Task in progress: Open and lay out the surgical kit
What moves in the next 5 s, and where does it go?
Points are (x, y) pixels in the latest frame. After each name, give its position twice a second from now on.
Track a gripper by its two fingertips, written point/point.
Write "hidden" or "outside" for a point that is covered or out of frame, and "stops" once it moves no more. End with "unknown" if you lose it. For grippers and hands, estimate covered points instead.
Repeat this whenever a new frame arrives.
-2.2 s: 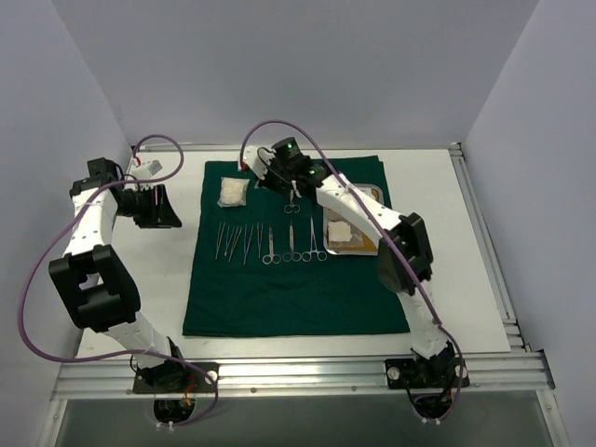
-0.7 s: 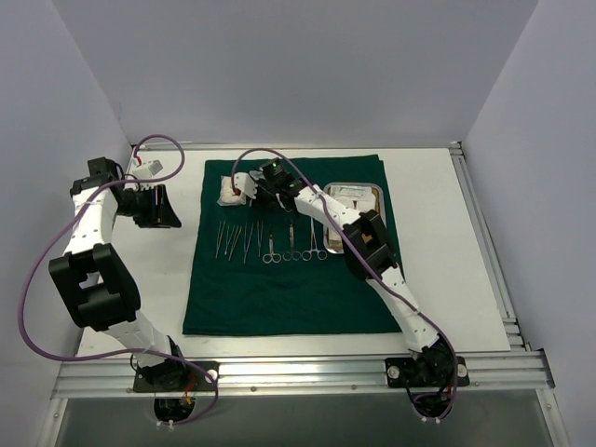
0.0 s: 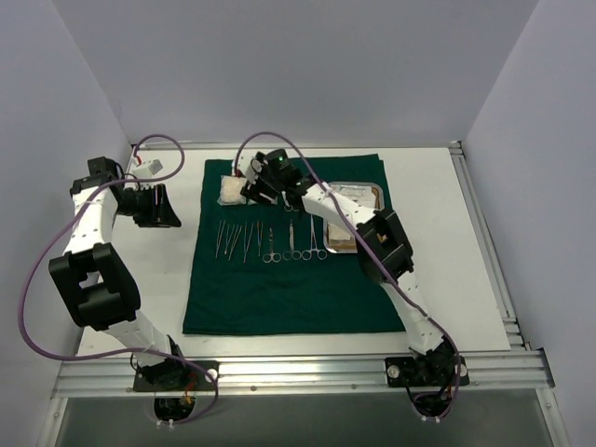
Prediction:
clear bag with small cotton wad: (344, 233) (344, 233) (344, 233) (344, 233) (344, 233) (344, 233) (344, 232) (344, 225) (335, 196) (309, 164) (305, 174)
robot's right gripper: (255, 195)/(264, 173) (312, 177)/(331, 172) (343, 221)/(362, 222) (344, 228)/(354, 228) (346, 228)/(349, 228) (332, 228)/(352, 226) (336, 230)/(348, 229) (340, 228)/(347, 227) (329, 186)/(336, 186) (302, 168)/(309, 168) (300, 175)/(308, 174)

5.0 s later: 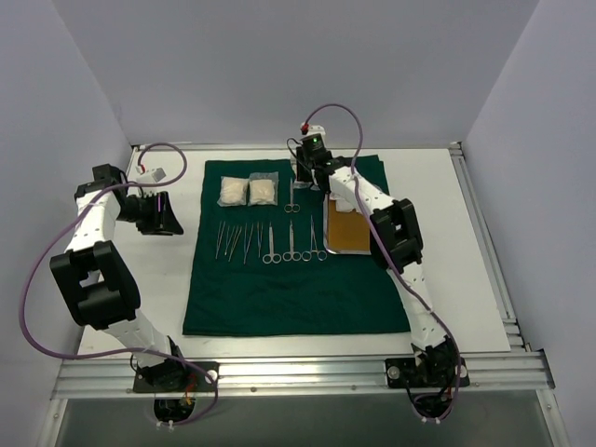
flat sealed white pouch: (352, 194) (352, 194) (352, 194) (352, 194) (352, 194) (352, 194) (352, 193) (351, 192) (352, 192) (355, 193) (350, 178)
robot's right gripper: (300, 175)/(308, 174) (300, 185)/(311, 184) (298, 182)/(314, 181) (336, 161)/(350, 162) (369, 181)/(379, 183) (368, 187)/(376, 189) (365, 189)/(372, 191) (367, 188)/(369, 189) (368, 188)/(370, 189) (369, 178)/(371, 179) (351, 158)/(353, 159)

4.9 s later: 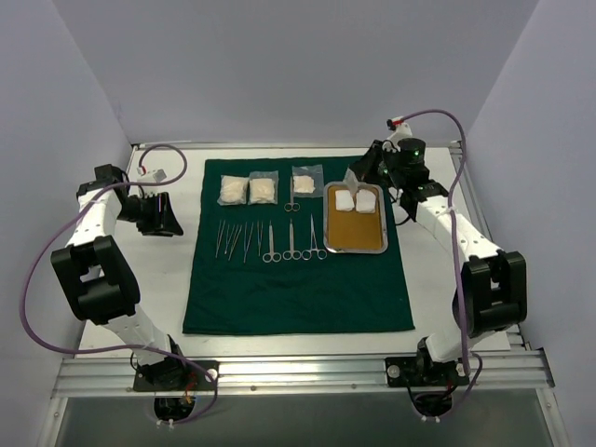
flat sealed white pouch: (351, 181) (345, 165) (230, 250) (233, 279) (238, 296) stops
robot's right gripper: (352, 166)/(354, 167) (339, 150)/(341, 151) (234, 233)/(236, 233) (237, 276)/(238, 276) (256, 277)/(257, 278) (260, 284)/(264, 287) (258, 271)/(269, 277) (304, 186)/(317, 188) (342, 201)/(353, 200) (340, 195)/(352, 193) (336, 201)/(348, 199)

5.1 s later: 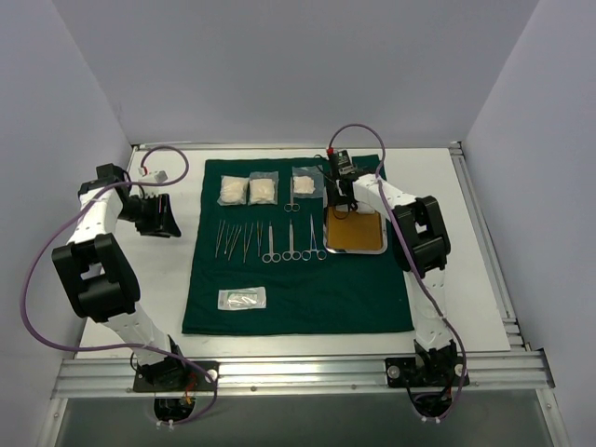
folded white gauze pad: (345, 201) (346, 200) (319, 249) (296, 291) stops
robot's left gripper: (171, 235)/(180, 234) (172, 235)/(181, 234) (172, 235)/(181, 234) (174, 234)/(183, 233) (174, 234)/(183, 233) (174, 234)/(183, 234) (174, 235)/(183, 234) (174, 235)/(183, 234) (174, 235)/(183, 234) (176, 232)/(184, 232) (231, 226)/(237, 230)
robot's right gripper: (335, 204)/(347, 202) (342, 202)/(345, 201) (316, 214)/(319, 213) (295, 295)/(299, 294) (297, 294)/(303, 293) (276, 292)/(292, 288) (279, 283)/(288, 281) (297, 295)/(301, 295) (297, 247)/(307, 247) (377, 188)/(389, 191) (376, 192)/(384, 194)

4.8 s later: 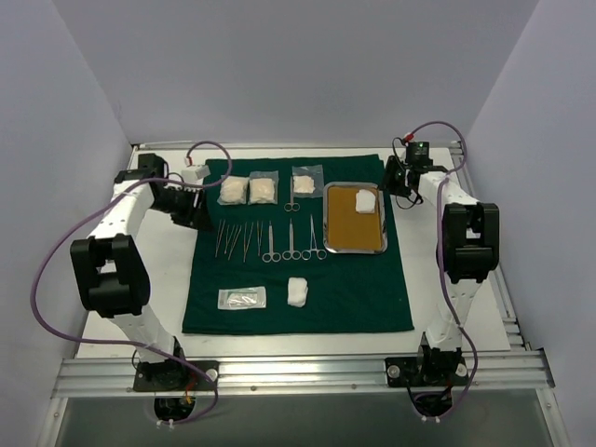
folded white gauze pad: (366, 202) (366, 202) (366, 202) (366, 202) (350, 185) (301, 269) (311, 288) (319, 293) stops
robot's left gripper: (206, 228)/(214, 230) (248, 233)/(253, 237) (248, 233)/(253, 237) (247, 233)/(252, 237) (241, 232)/(247, 236) (218, 224)/(226, 227) (218, 225)/(225, 228) (218, 225)/(225, 228) (218, 226)/(225, 228) (217, 226)/(225, 229) (186, 218)/(195, 220)
robot's right gripper: (378, 189)/(388, 192) (373, 194)/(381, 196) (369, 200)/(376, 202) (368, 200)/(370, 201) (352, 180)/(355, 181) (303, 278)/(306, 279) (316, 288)/(318, 289) (324, 287)/(326, 288) (327, 291)/(335, 294) (319, 255)/(351, 262) (388, 203)/(420, 215)

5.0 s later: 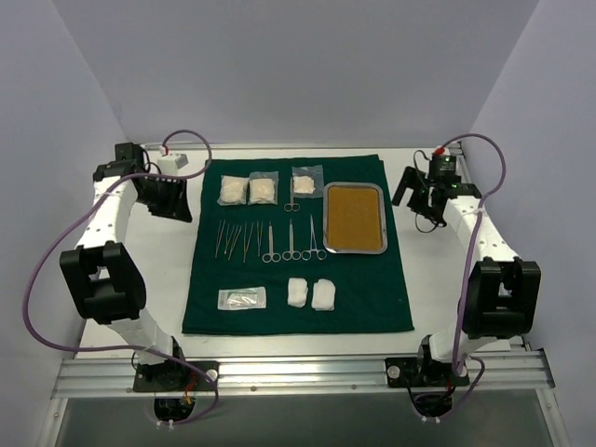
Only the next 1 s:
robot's left gripper: (182, 218)/(192, 220) (130, 227)/(141, 226) (127, 224)/(139, 222)
robot's right gripper: (394, 203)/(426, 216) (429, 206)/(458, 223) (431, 203)/(461, 221)

